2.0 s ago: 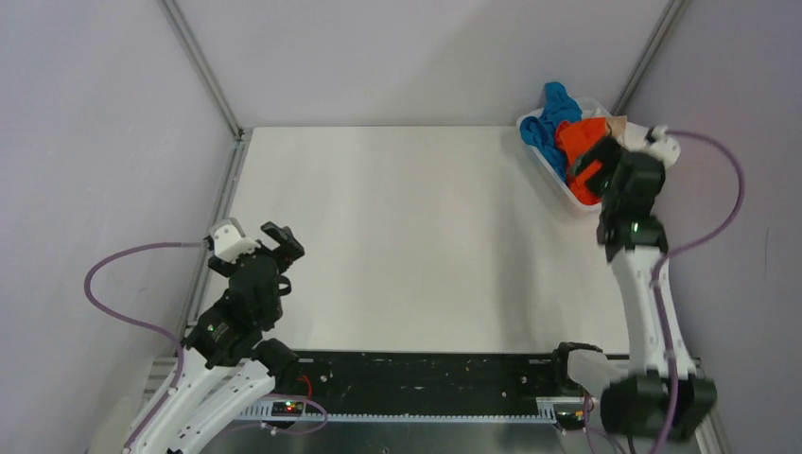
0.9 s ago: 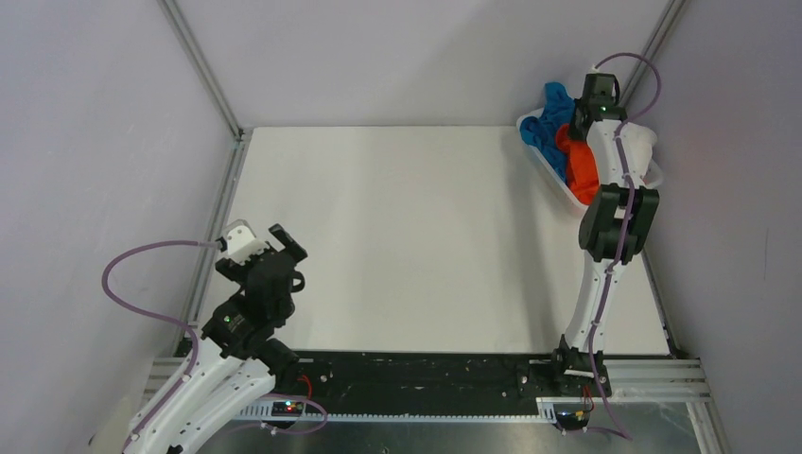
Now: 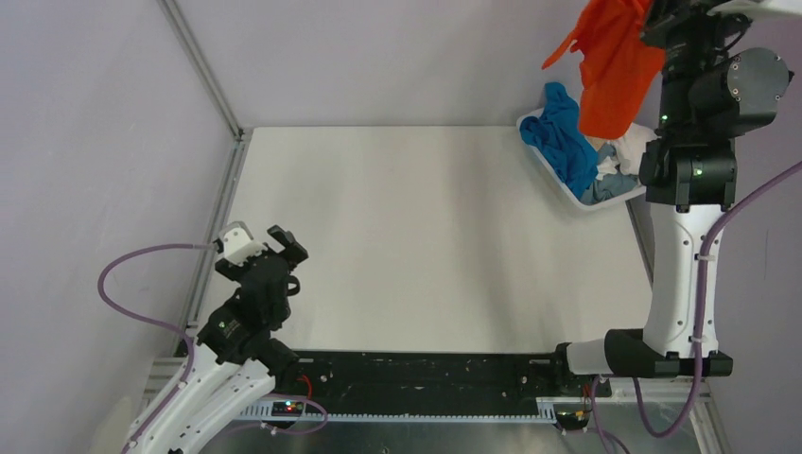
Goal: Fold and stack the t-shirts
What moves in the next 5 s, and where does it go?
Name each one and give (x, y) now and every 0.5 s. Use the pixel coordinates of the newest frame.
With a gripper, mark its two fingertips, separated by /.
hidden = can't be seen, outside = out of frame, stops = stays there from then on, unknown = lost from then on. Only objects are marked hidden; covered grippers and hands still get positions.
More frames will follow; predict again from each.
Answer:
orange t-shirt: (614, 60) (459, 167) (424, 246) (425, 261) (425, 261) (425, 261) (424, 259) (433, 243) (428, 199) (420, 202) (408, 180)
robot's left gripper: (254, 253)/(288, 232) (265, 251)/(297, 233) (303, 270)/(332, 257) (341, 291)/(373, 286) (373, 287)/(381, 287) (365, 280)/(365, 280) (361, 279)/(361, 279) (352, 223)/(352, 223) (293, 127)/(293, 127) (173, 102)/(173, 102) (245, 52)/(245, 52)
robot's right gripper: outside (459, 76)/(459, 76) (439, 258)/(457, 252) (480, 255)/(515, 260) (488, 311)/(519, 317) (465, 314)/(495, 311) (493, 303)/(493, 303) (510, 254)/(510, 254) (537, 136)/(537, 136) (606, 99)/(606, 99) (517, 44)/(517, 44)

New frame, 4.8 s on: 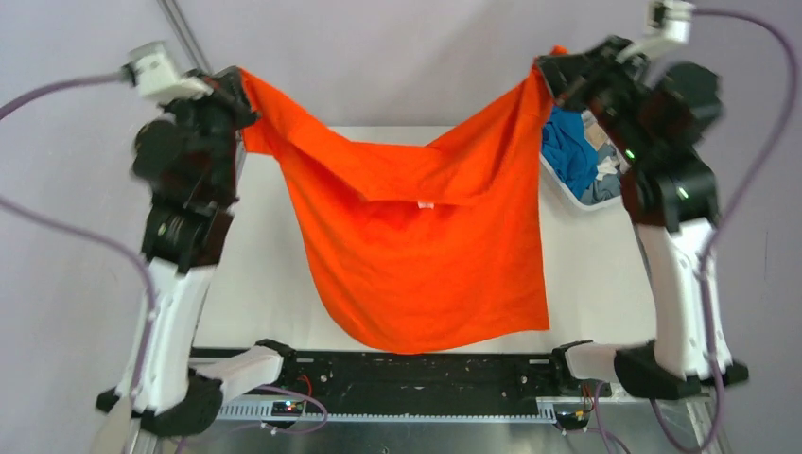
orange t-shirt: (420, 232) (404, 158) (411, 185) (414, 211) (414, 211) (411, 216) (405, 226) (410, 219) stops
robot's left gripper: (235, 65)/(235, 65) (218, 44)/(218, 44) (290, 239)/(290, 239) (305, 269)/(331, 251) (347, 221)/(376, 209) (375, 265)/(404, 259) (450, 273)/(480, 272) (408, 237)/(440, 236) (281, 266)/(307, 242) (294, 274)/(310, 262) (302, 263)/(302, 263)
robot's right gripper: (544, 57)/(544, 57) (529, 38)/(529, 38) (526, 181)/(526, 181) (534, 205)/(571, 217) (452, 239)/(487, 241) (452, 233)/(482, 242) (411, 190)/(437, 193) (505, 157)/(536, 168) (481, 236)/(518, 244) (488, 263)/(525, 269) (487, 283)/(523, 288)

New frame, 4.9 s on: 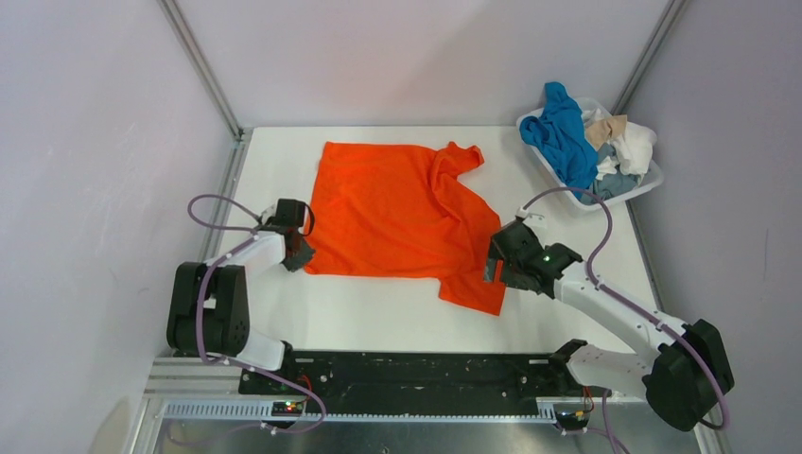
orange t-shirt: (411, 217) (411, 217) (407, 216) (390, 214) (368, 217) (386, 247) (406, 278) (408, 278) (406, 277) (405, 284) (405, 288)
robot's left gripper: (301, 264)/(303, 263) (301, 263)/(301, 263) (299, 260)/(299, 260) (288, 220)/(288, 220) (191, 171)/(191, 171) (188, 177)/(188, 177) (300, 189)/(300, 189) (319, 179)/(319, 179) (319, 185)/(319, 185) (310, 207)/(310, 207) (301, 222)/(301, 222)
robot's right gripper: (492, 275)/(529, 281) (479, 307)/(502, 307) (482, 305)/(489, 306) (491, 255)/(491, 255) (578, 154)/(578, 154) (626, 130)/(626, 130) (525, 169)/(525, 169) (490, 180)/(490, 180) (488, 197)/(488, 197) (486, 233)/(486, 233) (493, 272)/(494, 272)

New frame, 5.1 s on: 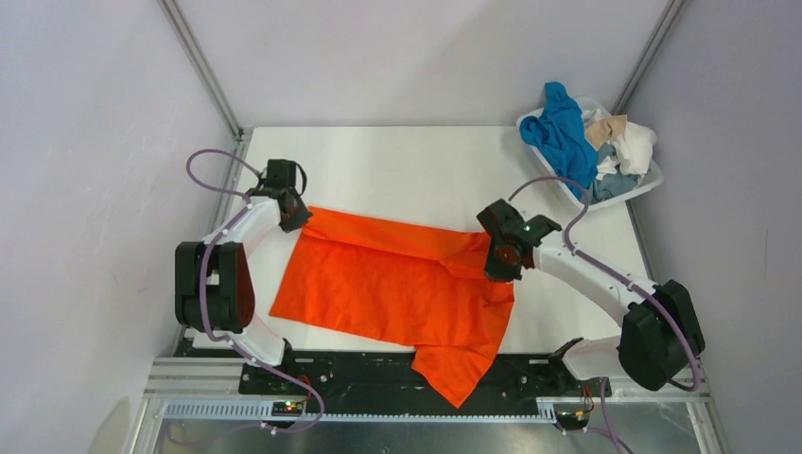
orange t-shirt: (405, 288) (405, 288) (411, 286) (418, 282) (421, 274) (420, 265) (419, 255) (419, 255) (419, 255) (418, 253) (417, 248)
robot's left gripper: (301, 224)/(301, 224) (281, 220)/(312, 204) (315, 222)/(344, 209) (320, 225)/(345, 207) (321, 216)/(343, 194) (295, 192)/(320, 170) (283, 292)/(309, 267) (286, 312)/(302, 295) (299, 292)/(302, 290) stops
robot's right gripper: (491, 278)/(493, 279) (469, 253)/(501, 268) (467, 231)/(494, 248) (488, 220)/(511, 241) (490, 194)/(513, 213) (492, 167)/(525, 179) (476, 273)/(512, 275) (480, 295)/(517, 295) (477, 298)/(514, 298) (464, 343)/(487, 335) (476, 340)/(476, 340)

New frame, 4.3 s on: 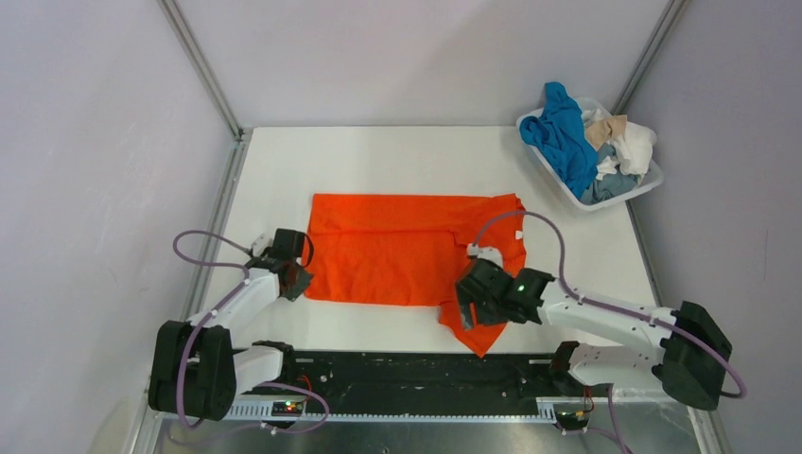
orange t-shirt: (419, 255) (418, 250) (417, 245) (416, 236) (417, 229) (418, 227) (416, 228) (413, 230) stops
robot's left gripper: (302, 288)/(302, 288) (302, 288)/(302, 288) (303, 275)/(303, 275) (303, 246)/(303, 246) (306, 230)/(306, 230) (295, 220)/(320, 197) (344, 206)/(371, 191) (347, 256)/(375, 240) (403, 276)/(432, 262) (349, 298)/(380, 287) (343, 311)/(362, 305)
robot's right gripper: (466, 322)/(497, 315) (470, 347)/(479, 344) (480, 305)/(480, 305) (488, 251)/(488, 251) (491, 222)/(491, 222) (477, 195)/(509, 196) (462, 249)/(494, 258) (452, 198)/(479, 209) (415, 140)/(442, 144) (420, 245)/(453, 237) (407, 340)/(435, 320)

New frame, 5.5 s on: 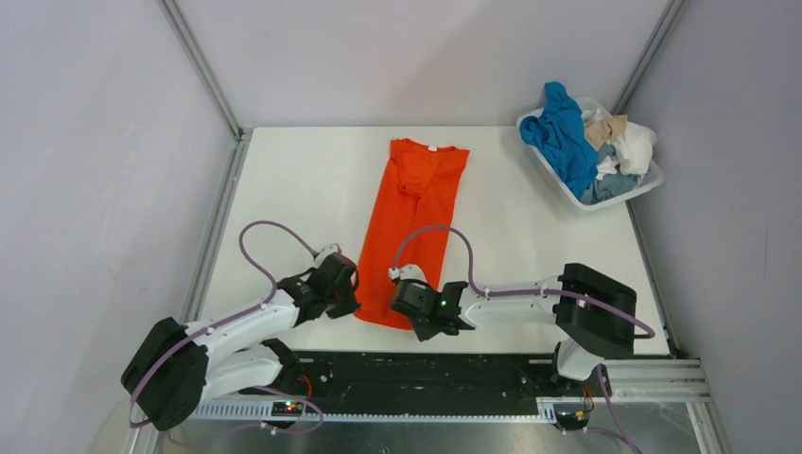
orange t-shirt: (410, 232) (417, 251) (420, 229) (422, 207) (423, 203) (424, 202) (424, 202) (424, 202) (424, 202) (422, 211) (415, 242)
robot's left gripper: (357, 307)/(357, 307) (362, 320)/(362, 320) (377, 257)/(377, 257) (385, 208)/(385, 208) (394, 195)/(394, 195) (376, 199)/(405, 188) (344, 242)/(375, 231) (347, 237)/(378, 227) (368, 241)/(382, 236) (382, 237)/(382, 237) (365, 282)/(365, 282)
robot's right gripper: (420, 331)/(424, 328) (429, 354)/(429, 354) (444, 291)/(444, 291) (452, 231)/(452, 231) (456, 211)/(456, 211) (445, 204)/(473, 202) (420, 215)/(448, 212) (421, 207)/(450, 199) (436, 269)/(460, 262) (441, 262)/(442, 261) (430, 310)/(430, 310)

